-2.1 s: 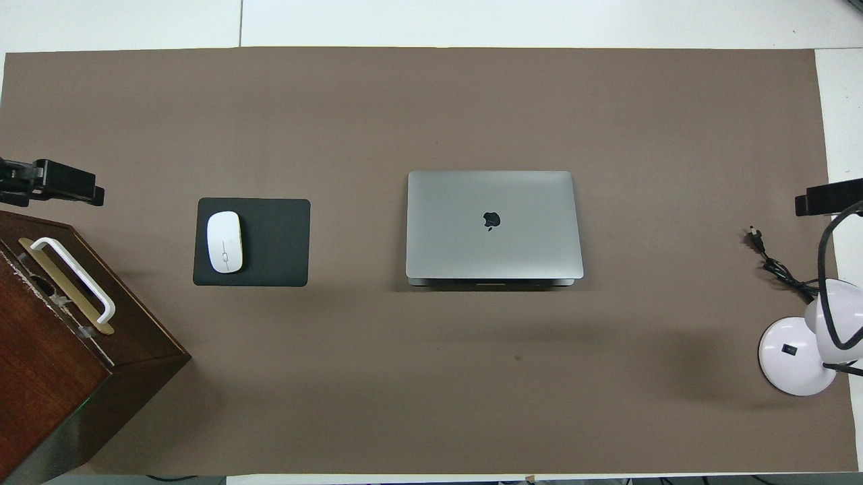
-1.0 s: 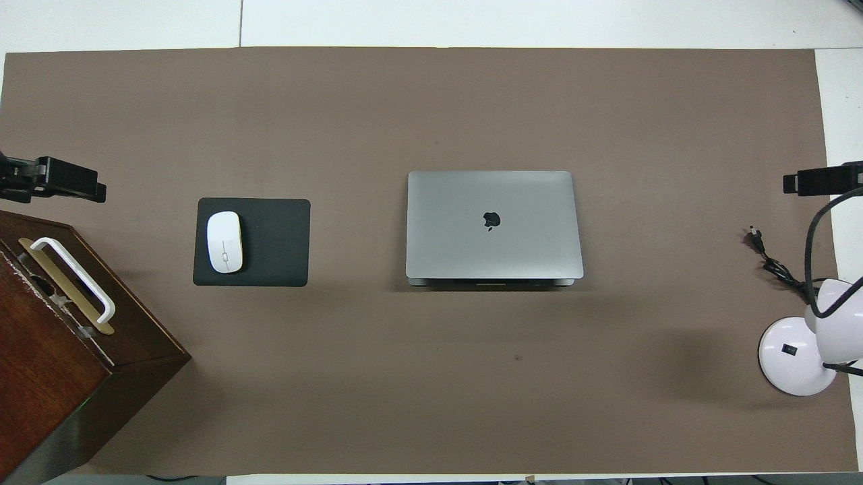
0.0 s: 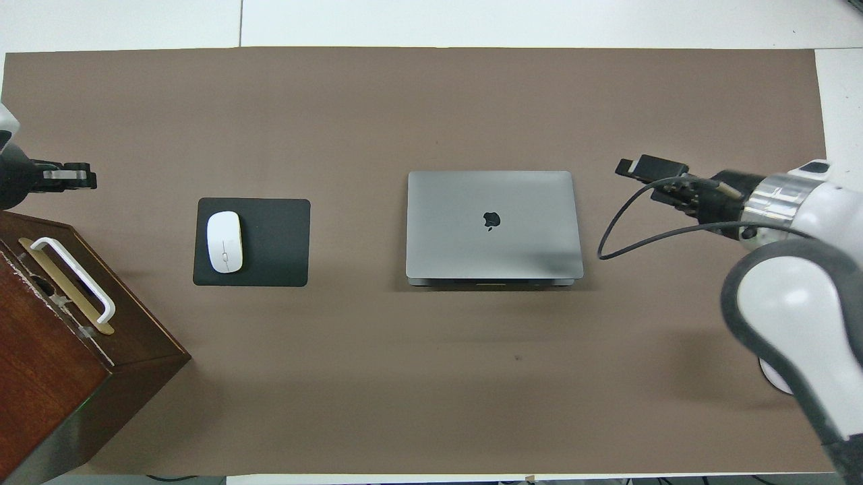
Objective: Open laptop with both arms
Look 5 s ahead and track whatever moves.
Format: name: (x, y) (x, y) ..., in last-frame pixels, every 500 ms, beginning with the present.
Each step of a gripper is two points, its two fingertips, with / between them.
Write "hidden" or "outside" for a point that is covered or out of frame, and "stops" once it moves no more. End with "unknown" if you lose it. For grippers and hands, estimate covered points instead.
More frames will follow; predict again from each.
robot's left gripper: (87, 179)/(87, 179) (167, 184)/(166, 184) (250, 244)/(249, 243) (317, 273)/(316, 272) (377, 297)/(376, 296) (390, 306)/(390, 305) (396, 299)/(395, 299) (408, 284)/(408, 284) (413, 279)/(412, 279) stops
robot's right gripper: (655, 189)/(623, 166) (574, 261)/(551, 224) (575, 296)/(557, 255) (546, 318)/(527, 280) (535, 331)/(515, 293) (532, 331)/(512, 294) (531, 323)/(510, 286) (528, 320)/(507, 284) (528, 319)/(507, 283) (529, 313)/(508, 277) (523, 304)/(502, 268)

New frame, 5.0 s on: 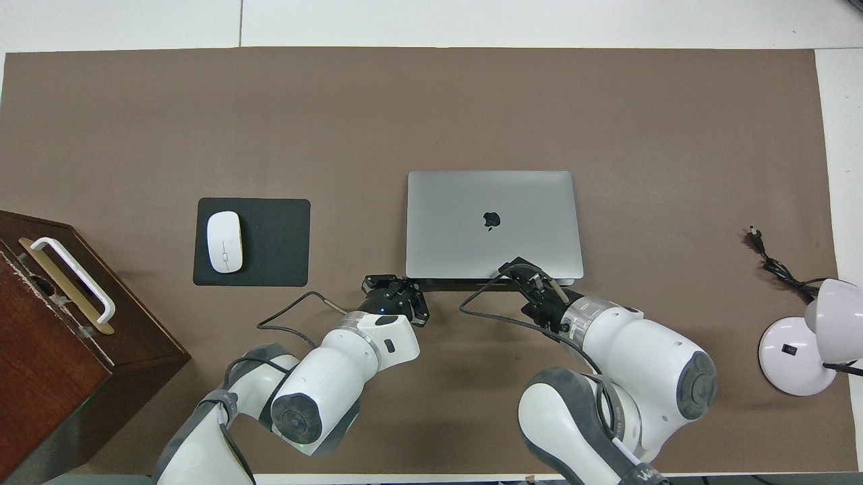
silver laptop: (494, 228) (494, 228) (494, 228) (494, 228) (494, 228) (494, 228) (495, 226) (494, 228) (495, 211) (495, 200) (495, 200)
robot's right gripper: (524, 305)/(503, 269) (510, 296)/(490, 259) (501, 278)/(482, 240) (494, 301)/(472, 265) (507, 287)/(486, 251) (503, 258)/(483, 220) (494, 229)/(476, 190) (497, 180)/(481, 137) (500, 155)/(484, 111) (500, 133)/(485, 87) (479, 143)/(463, 97)

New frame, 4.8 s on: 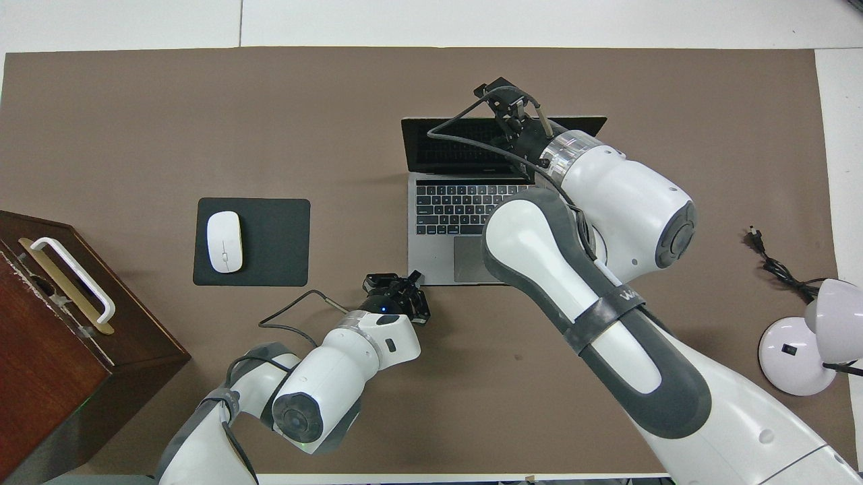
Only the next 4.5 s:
robot's left gripper: (417, 273)/(416, 273) (417, 273)/(416, 273) (411, 260)/(411, 260) (376, 239)/(364, 234) (277, 219)/(218, 209) (107, 191)/(35, 197) (46, 174)/outside (59, 179)/outside stops
robot's right gripper: (494, 137)/(478, 91) (444, 141)/(433, 85) (521, 29)/outside (702, 100)/(641, 91) (822, 195)/(748, 187) (838, 187)/(766, 182) outside/(794, 172) outside/(789, 165) outside/(786, 165) (850, 179)/(775, 176)

